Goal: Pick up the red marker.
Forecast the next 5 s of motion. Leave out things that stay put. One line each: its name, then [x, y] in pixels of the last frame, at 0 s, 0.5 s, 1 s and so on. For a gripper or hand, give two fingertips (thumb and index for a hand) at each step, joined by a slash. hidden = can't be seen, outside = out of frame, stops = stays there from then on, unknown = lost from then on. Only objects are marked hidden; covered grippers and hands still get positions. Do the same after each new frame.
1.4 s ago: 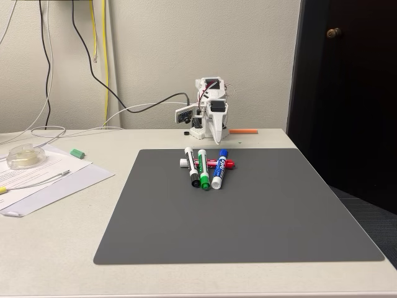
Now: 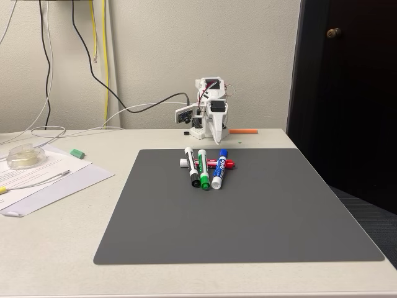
black marker: [192, 167] [192, 167] [192, 167] [192, 167] [192, 167] [192, 167] [192, 167] [192, 167] [205, 169] [239, 178] [264, 185]
green marker: [203, 169] [203, 169] [203, 169] [203, 169] [203, 169] [203, 169] [203, 169] [203, 169] [214, 171] [254, 182] [294, 192]
blue marker: [220, 169] [220, 169] [220, 169] [220, 169] [220, 169] [220, 169] [220, 169] [220, 169] [226, 169] [266, 181] [309, 192]
white robot gripper: [218, 144]/[218, 142] [207, 138]/[207, 136] [195, 131]/[195, 129] [190, 128]/[191, 126] [183, 129]/[184, 126] [173, 139]/[174, 136] [162, 156]/[163, 153] [169, 166]/[170, 163] [199, 166]/[199, 163] [231, 163]/[230, 161] [224, 155]/[223, 153]

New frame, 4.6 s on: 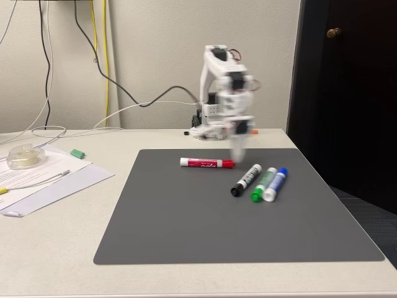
red marker: [207, 163] [207, 163] [207, 163] [207, 163] [207, 164] [206, 148] [204, 129] [202, 109] [199, 82] [201, 73] [203, 71]
black marker: [246, 180] [269, 186] [261, 184] stops
green marker: [264, 184] [302, 194] [314, 196] [313, 196] [303, 194] stops
blue marker: [275, 184] [317, 194] [342, 201] [338, 205] [316, 206] [312, 206] stops
white robot gripper: [238, 163]/[236, 160] [220, 153]/[220, 151] [206, 156]/[206, 153] [203, 162]/[202, 157] [206, 170]/[205, 162] [206, 154]/[205, 148] [203, 132]/[203, 129] [201, 110]/[202, 111] [199, 80]/[199, 86] [201, 70]/[201, 77] [202, 68]/[202, 76]
human hand: outside outside [343, 193]/[347, 202] [340, 192]/[343, 203] [334, 190]/[338, 203] outside outside outside outside outside outside

